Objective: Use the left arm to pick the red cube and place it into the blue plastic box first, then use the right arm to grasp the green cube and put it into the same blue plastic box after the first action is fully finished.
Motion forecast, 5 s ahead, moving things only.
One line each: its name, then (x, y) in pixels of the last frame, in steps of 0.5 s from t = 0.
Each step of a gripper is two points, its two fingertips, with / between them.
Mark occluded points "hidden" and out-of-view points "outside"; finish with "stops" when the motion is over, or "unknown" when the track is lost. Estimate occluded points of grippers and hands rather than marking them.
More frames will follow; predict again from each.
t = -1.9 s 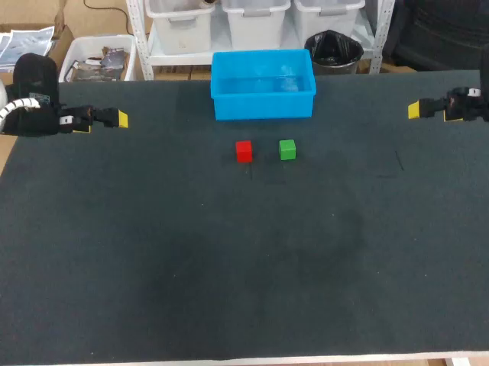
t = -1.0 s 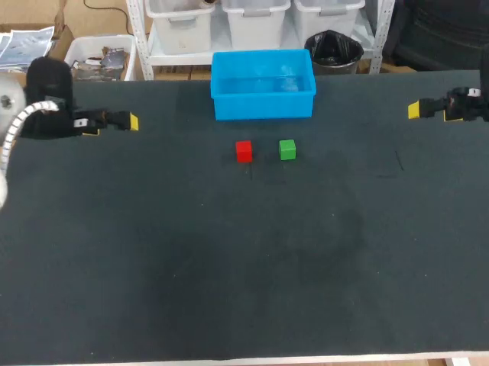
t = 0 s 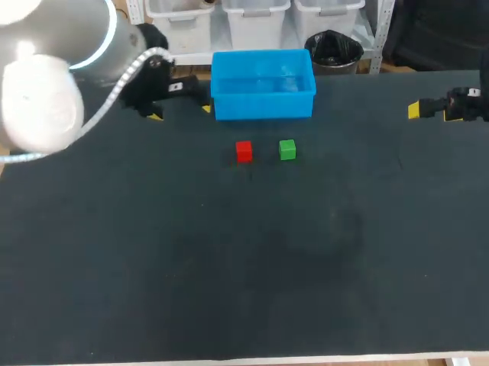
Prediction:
robot's left gripper: (161, 116)/(204, 109) (173, 110)/(220, 107) (174, 108)/(222, 109) (192, 108)/(239, 105) (202, 105)/(249, 101) (202, 104)/(249, 101) (204, 117)/(250, 112) (215, 131)/(259, 128) (218, 147)/(260, 146) (217, 153)/(258, 152) (224, 157)/(250, 156)

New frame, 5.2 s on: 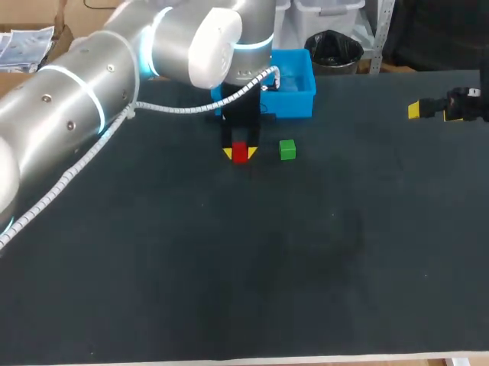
red cube: (240, 153) (244, 118) (236, 88) (240, 71) (244, 54) (242, 50) (242, 61) (253, 95) hidden hidden hidden
robot's left gripper: (230, 156)/(244, 156) (235, 124)/(249, 122) (227, 94)/(242, 92) (226, 79)/(241, 75) (235, 62)/(248, 56) (240, 52)/(252, 45) (230, 58)/(244, 50) (216, 30)/(254, 11) (205, 23)/(244, 4) (207, 14)/outside outside

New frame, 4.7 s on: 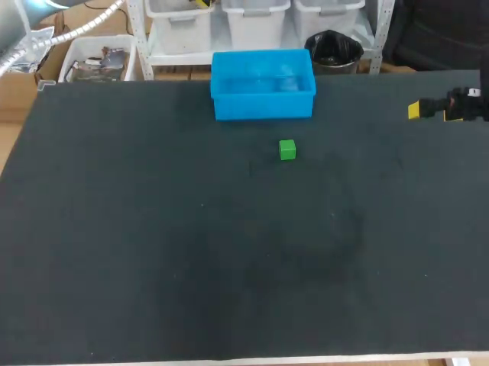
robot's left gripper: (209, 4)/outside (197, 3)/(226, 10) (193, 6)/(221, 17) (196, 11)/(222, 27) (187, 21)/(196, 55) (175, 46)/(181, 80) (167, 56)/(174, 89) stops
robot's right gripper: (412, 115)/(445, 118) (412, 115)/(445, 118) (412, 115)/(445, 118) (412, 115)/(445, 118) (412, 115)/(445, 118) (412, 115)/(445, 118) (412, 115)/(445, 118) (412, 115)/(445, 118) (370, 127)/(406, 126) (321, 123)/(361, 121) (297, 113)/(339, 107)

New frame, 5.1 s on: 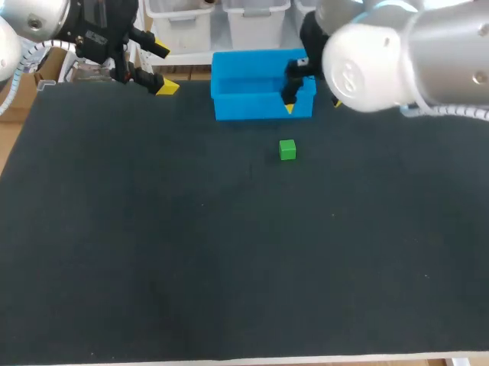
robot's right gripper: (293, 110)/(335, 104) (288, 106)/(330, 100) (296, 109)/(340, 103) (286, 114)/(330, 108) (274, 116)/(318, 111) (271, 113)/(314, 108) (271, 119)/(314, 115) (274, 129)/(315, 126) (270, 138)/(311, 134) (271, 150)/(311, 146) (272, 155)/(312, 151)

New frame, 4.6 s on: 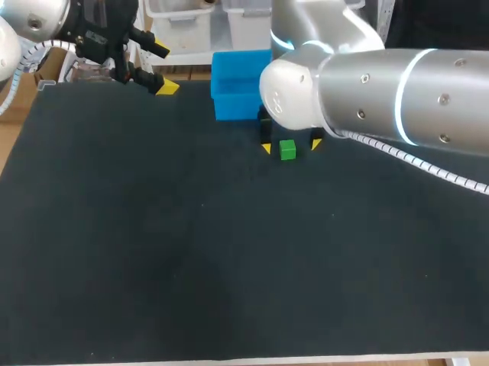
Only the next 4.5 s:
green cube: (287, 149) (288, 150) (290, 150) (289, 132) (287, 105) (290, 88) (294, 76) (294, 65) (290, 58) (289, 97)
robot's right gripper: (272, 151)/(312, 147) (271, 156)/(310, 151) (284, 155)/(297, 153) (283, 140)/(297, 137) (279, 106)/(293, 104) (282, 92)/(295, 92) (283, 79)/(295, 81) (284, 66)/(295, 68) (280, 59)/(291, 61) (273, 49)/(294, 53)

